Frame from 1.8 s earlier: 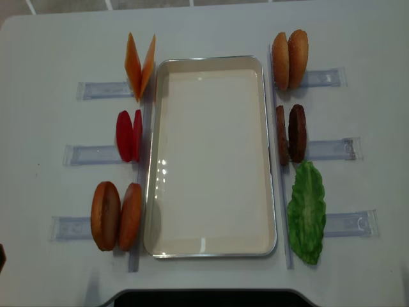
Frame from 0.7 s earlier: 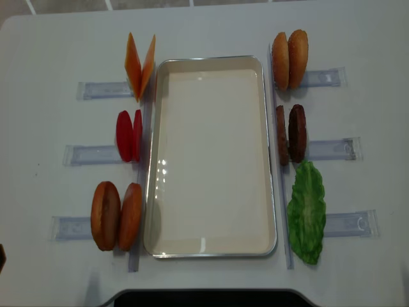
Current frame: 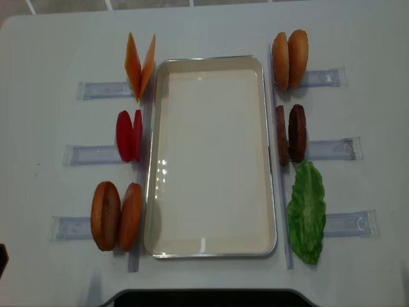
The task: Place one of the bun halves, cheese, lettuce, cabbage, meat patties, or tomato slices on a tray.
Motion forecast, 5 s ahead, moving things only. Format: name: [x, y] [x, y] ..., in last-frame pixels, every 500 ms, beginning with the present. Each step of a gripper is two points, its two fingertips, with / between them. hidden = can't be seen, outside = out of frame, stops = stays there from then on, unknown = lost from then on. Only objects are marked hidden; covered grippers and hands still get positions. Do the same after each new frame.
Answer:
robot's left gripper: [4, 213]/[4, 213] [4, 213]/[4, 213] [3, 213]/[3, 213] [0, 213]/[0, 213] outside/[12, 195] [40, 192]/[57, 191] [44, 171]/[65, 166] [27, 174]/[46, 171] [57, 186]/[73, 186] [120, 172]/[138, 175] [114, 176]/[137, 175]

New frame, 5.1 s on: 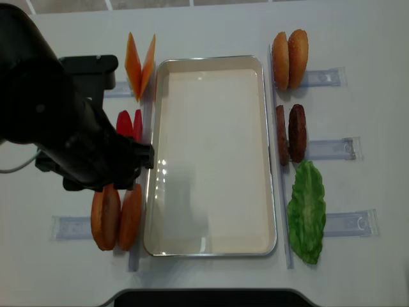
toasted bun half: [130, 216] [130, 216] [130, 215] [130, 213] [141, 194] [169, 152] [196, 109] [210, 102] [220, 138] [220, 149] [219, 152]
robot's left gripper: [106, 176]/[138, 175] [106, 196]/[140, 195] [126, 197]/[158, 195] [114, 221]/[139, 221] [135, 190]/[143, 190] [163, 138]/[172, 138] [201, 120]/[210, 119] [220, 115]/[228, 113] [234, 136]/[241, 134] [232, 148]/[239, 147] [227, 155]/[243, 152]

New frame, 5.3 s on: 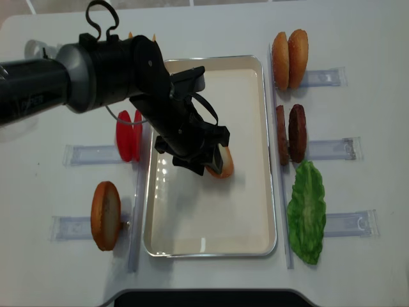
toasted bun half: [219, 153] [211, 161] [210, 164] stops
robot's left gripper: [222, 161]/[242, 159] [195, 158]/[218, 156] [176, 142]/[201, 140] [153, 136]/[180, 133] [101, 139]/[137, 140] [2, 111]/[42, 104] outside/[19, 141] outside/[15, 149] outside/[17, 211] outside/[24, 213] outside/[20, 213]

